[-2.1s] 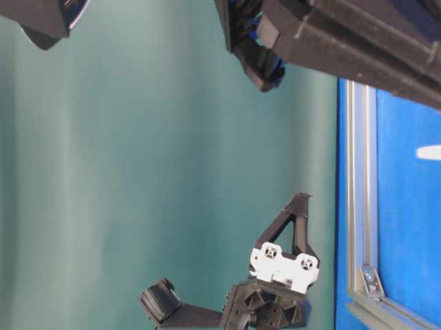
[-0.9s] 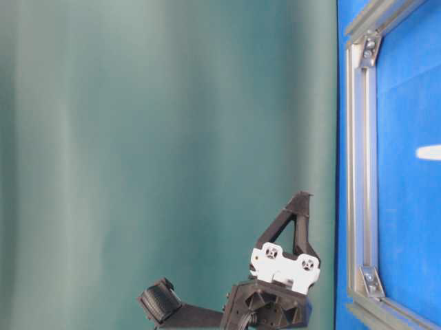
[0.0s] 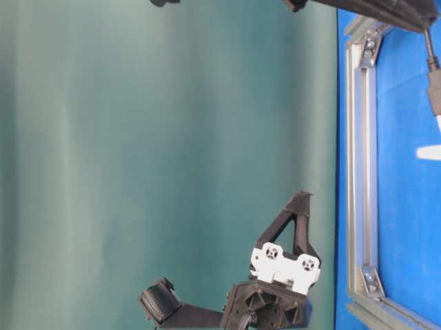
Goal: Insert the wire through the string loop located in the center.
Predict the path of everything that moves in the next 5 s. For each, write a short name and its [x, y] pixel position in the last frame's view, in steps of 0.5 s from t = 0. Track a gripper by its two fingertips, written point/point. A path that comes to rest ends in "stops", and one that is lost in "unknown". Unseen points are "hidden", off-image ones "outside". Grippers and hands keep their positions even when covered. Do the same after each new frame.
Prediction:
black USB wire: [435, 84] [435, 86] [435, 87] [433, 91] [433, 91] [437, 84] [439, 138] [439, 184] [439, 188] [438, 192] [438, 192]
left gripper: [309, 193]/[303, 192] [310, 192]/[304, 191] [310, 192]/[304, 191] [310, 192]/[304, 191] [310, 192]/[304, 191] [310, 192]/[304, 191] [310, 192]/[304, 191] [328, 194]/[321, 192] [359, 196]/[350, 193] [390, 199]/[379, 194] [408, 201]/[395, 196]
right gripper: [424, 30]/[433, 23] [425, 33]/[433, 25] [425, 34]/[433, 26] [423, 35]/[431, 27] [423, 35]/[432, 27] [429, 39]/[437, 32] [436, 94]/[440, 87] [438, 135]/[440, 128] [438, 138]/[440, 132] [438, 141]/[440, 135] [438, 142]/[440, 136]

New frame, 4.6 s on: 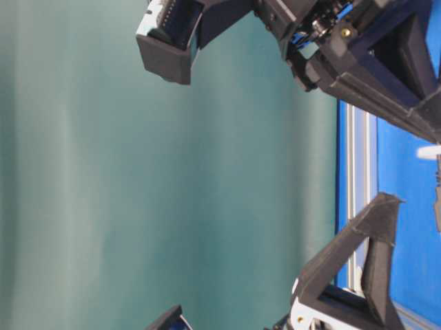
black USB wire: [438, 192] [438, 192] [439, 191] [439, 190] [439, 189] [439, 189] [439, 189] [439, 189] [439, 185] [436, 174] [431, 220]
left gripper: [398, 199]/[386, 195] [411, 202]/[398, 196] [424, 210]/[414, 201] [436, 219]/[431, 206] [440, 221]/[439, 206] [440, 219]/[439, 205] [440, 219]/[439, 204] [440, 213]/[440, 200] [440, 207]/[440, 201] [440, 211]/[440, 206] outside
right gripper: [438, 142]/[440, 136] [438, 142]/[440, 136] [438, 142]/[440, 136] [438, 142]/[440, 136] [439, 142]/[440, 136] [439, 142]/[440, 136] [439, 142]/[440, 136] [439, 142]/[440, 136] [439, 142]/[440, 136] [418, 141]/[440, 121] [392, 120]/[435, 90]

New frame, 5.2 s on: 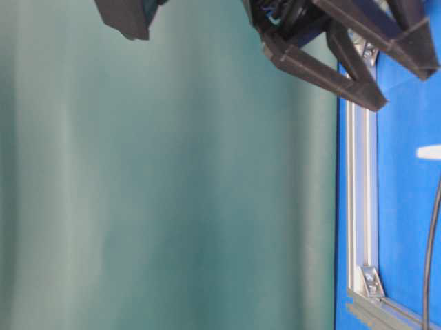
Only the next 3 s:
black USB wire: [429, 253] [437, 309] hidden hidden hidden hidden hidden
right gripper: [382, 107]/[431, 74] [378, 102]/[427, 69] [369, 111]/[416, 79] [362, 118]/[408, 86] [358, 116]/[402, 84] [320, 114]/[354, 81] [296, 113]/[323, 79]

